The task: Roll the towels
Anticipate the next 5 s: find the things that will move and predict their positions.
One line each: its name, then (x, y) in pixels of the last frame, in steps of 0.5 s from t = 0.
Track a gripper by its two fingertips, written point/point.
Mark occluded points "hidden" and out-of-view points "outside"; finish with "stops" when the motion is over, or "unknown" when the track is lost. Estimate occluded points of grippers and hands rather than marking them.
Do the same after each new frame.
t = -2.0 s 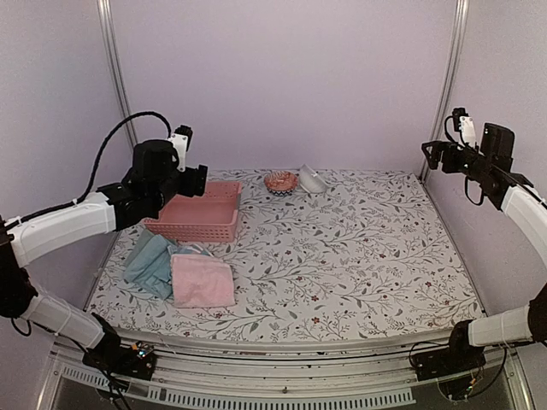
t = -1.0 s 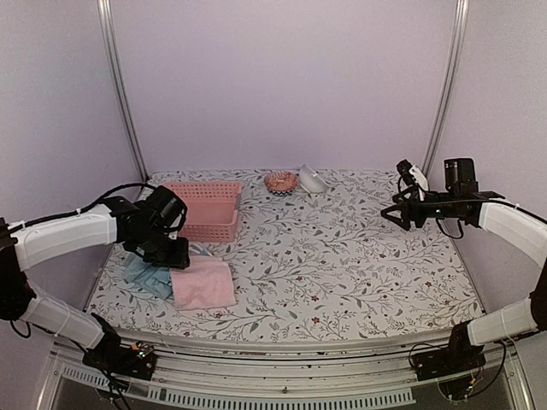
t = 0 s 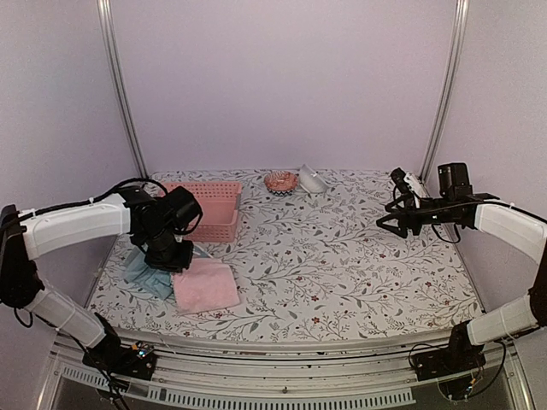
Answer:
pink towel: (206, 286) (294, 244) (317, 264) (320, 264) (320, 264) (320, 264) (321, 263) (327, 260) (344, 249) (350, 255) (350, 255)
robot's left gripper: (181, 270)/(181, 270) (334, 174)/(334, 174) (276, 265)/(291, 274) (213, 277)/(226, 280) (183, 277)/(198, 279) (230, 258)/(243, 260) (245, 263)/(258, 264) (258, 246)/(258, 246) (258, 176)/(258, 176) (266, 230)/(271, 232) (260, 237)/(271, 239)
robot's right gripper: (377, 223)/(385, 209) (403, 176)/(410, 169) (405, 206)/(414, 199) (389, 220)/(396, 210) (388, 242)/(395, 238) (388, 253)/(395, 249) (389, 263)/(393, 259) (394, 249)/(395, 249) (425, 169)/(425, 168) (438, 279)/(440, 269) (414, 229)/(420, 223)

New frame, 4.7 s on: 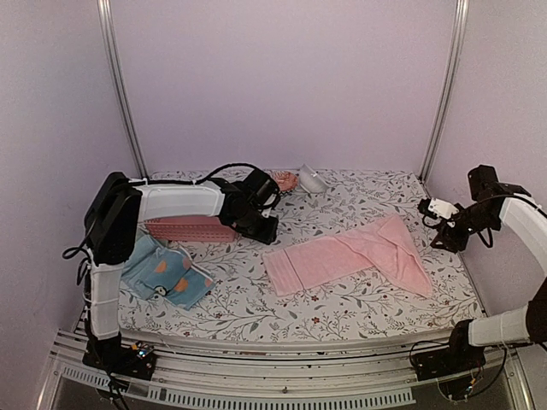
pink towel: (350, 255) (350, 255) (350, 255) (350, 255) (352, 255) (352, 252) (351, 258) (347, 269) (344, 271) (344, 267) (345, 256)
robot's left gripper: (262, 235)/(273, 239) (260, 244)/(270, 246) (260, 246)/(271, 249) (260, 248)/(271, 251) (263, 253)/(269, 254) (267, 253)/(267, 253) (277, 201)/(277, 201) (258, 288)/(269, 299) (246, 252)/(259, 255) (250, 254)/(259, 257) (257, 252)/(257, 252)
robot's right gripper: (432, 245)/(438, 231) (393, 234)/(398, 227) (387, 237)/(394, 229) (387, 240)/(394, 232) (404, 219)/(405, 219) (406, 220)/(407, 220) (418, 201)/(419, 201) (426, 218)/(426, 217) (421, 218)/(422, 218) stops

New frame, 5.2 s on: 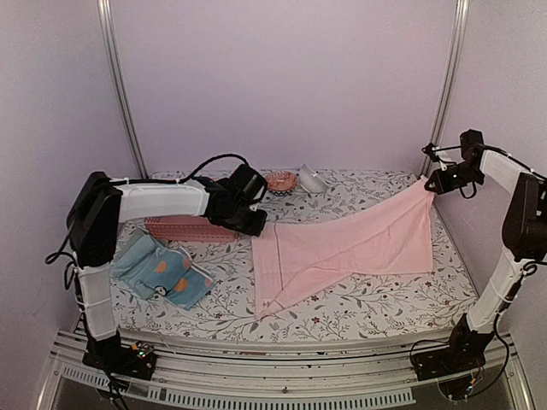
pink towel: (345, 250) (352, 168) (351, 248) (344, 263) (346, 260) (347, 259) (347, 259) (347, 259) (347, 262) (341, 271) (338, 280)
robot's left gripper: (255, 226)/(255, 226) (233, 154)/(234, 154) (231, 192)/(232, 192) (254, 203)/(265, 206) (247, 208)/(259, 211) (254, 255)/(257, 257) (251, 267)/(255, 271) (242, 280)/(248, 284) (239, 293)/(244, 297) (237, 311)/(242, 314) (228, 322)/(235, 327)
robot's right gripper: (427, 186)/(428, 186) (459, 142)/(460, 142) (471, 186)/(472, 186) (426, 211)/(433, 209) (428, 211)/(440, 207) (431, 260)/(442, 254) (435, 274)/(442, 270) (435, 282)/(441, 279) (435, 284)/(441, 280) (436, 286)/(442, 282) (438, 288)/(445, 283)

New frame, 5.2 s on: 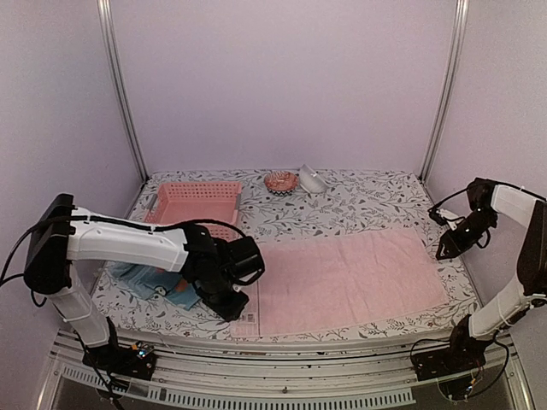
robot's left gripper: (225, 310)/(236, 317) (255, 248)/(255, 248) (247, 247)/(247, 247) (245, 241)/(250, 243) (228, 229)/(235, 231) (223, 235)/(231, 237) (223, 236)/(231, 237) (223, 235)/(230, 237) (223, 235)/(230, 237) (222, 236)/(229, 237) (218, 238)/(229, 240)
robot's right gripper: (438, 257)/(445, 253) (417, 232)/(419, 231) (411, 230)/(413, 230) (411, 229)/(413, 229) (409, 229)/(413, 229) (409, 221)/(414, 220) (408, 222)/(413, 222) stops

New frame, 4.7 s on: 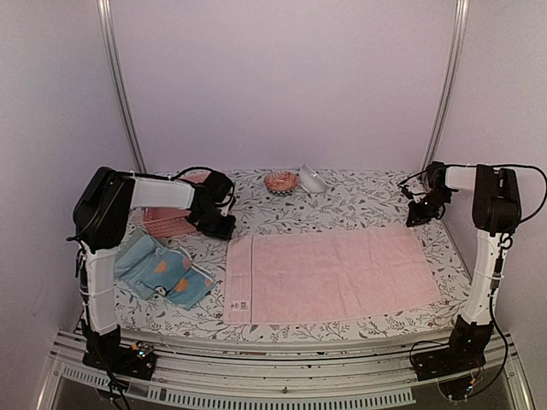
pink towel: (329, 276) (329, 276) (329, 276) (329, 276) (329, 276) (329, 275) (327, 264) (327, 266) (328, 275) (330, 284) (330, 284)
robot's left gripper: (221, 236)/(229, 238) (223, 237)/(232, 238) (226, 232)/(235, 232) (230, 238)/(235, 238) (231, 238)/(238, 240) (230, 237)/(230, 237) (228, 220)/(228, 220) (223, 224)/(224, 224) (222, 244)/(223, 244) (223, 275)/(223, 275) (226, 295)/(226, 295)
robot's right gripper: (409, 225)/(410, 225) (410, 225)/(410, 224) (409, 225)/(410, 224) (409, 225)/(410, 224) (409, 225)/(410, 224) (411, 220)/(411, 220) (413, 209)/(414, 209) (422, 210)/(423, 209) (433, 232)/(433, 232) (436, 253)/(437, 253) (435, 269)/(435, 268)

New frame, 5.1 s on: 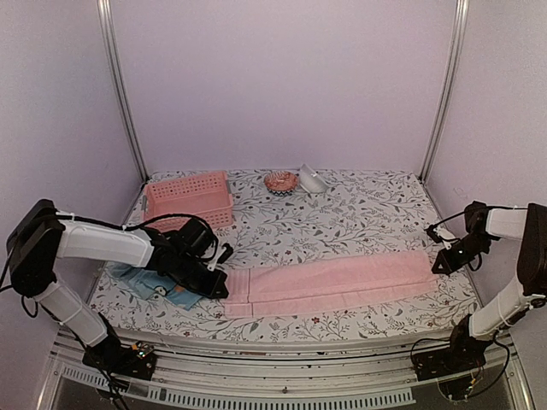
pink towel: (330, 284) (333, 288) (337, 292) (337, 295) (338, 298) (340, 297) (338, 288) (335, 276) (335, 275) (340, 269) (344, 266)
robot's left gripper: (226, 296)/(226, 296) (231, 294)/(231, 294) (233, 307)/(233, 307) (228, 313)/(234, 318) (248, 293)/(249, 293) (251, 298)/(251, 298) (251, 269)/(251, 269) (242, 253)/(257, 256) (241, 278)/(241, 278) (251, 295)/(251, 295) (268, 307)/(268, 307)
robot's right gripper: (435, 270)/(435, 269) (438, 266)/(439, 266) (444, 267)/(445, 267) (446, 268)/(454, 262) (428, 254)/(432, 252) (425, 258)/(429, 257) (430, 259)/(433, 258) (427, 231)/(432, 230) (423, 256)/(426, 255) (418, 241)/(420, 240) (414, 223)/(416, 223)

